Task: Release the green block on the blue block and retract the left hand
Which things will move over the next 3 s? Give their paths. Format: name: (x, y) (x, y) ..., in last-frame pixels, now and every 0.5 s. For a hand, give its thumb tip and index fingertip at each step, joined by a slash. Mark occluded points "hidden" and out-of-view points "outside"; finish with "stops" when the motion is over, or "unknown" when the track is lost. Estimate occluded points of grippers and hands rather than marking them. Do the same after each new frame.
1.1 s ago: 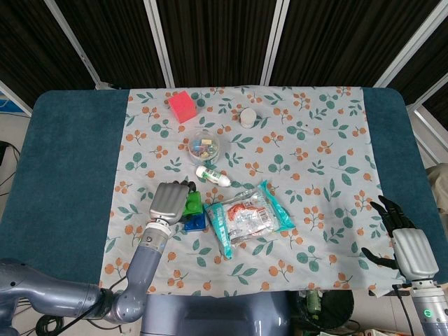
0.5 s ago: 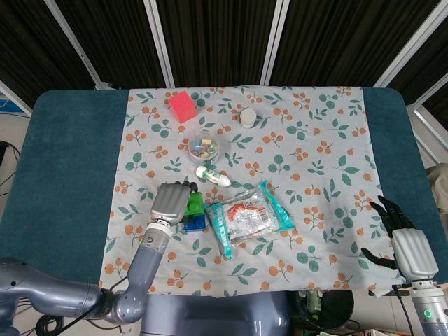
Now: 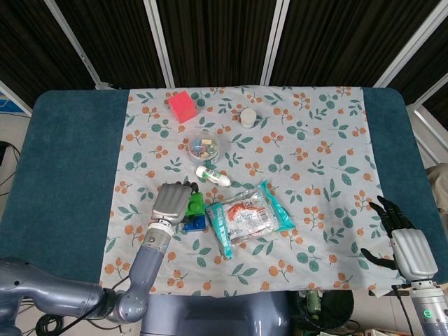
left hand: (190, 218)/(195, 192) (193, 220)/(198, 192) (190, 221)/(195, 195) (189, 222)/(195, 191) (187, 222)/(196, 180) (159, 223)/(169, 173) (93, 239)/(97, 189)

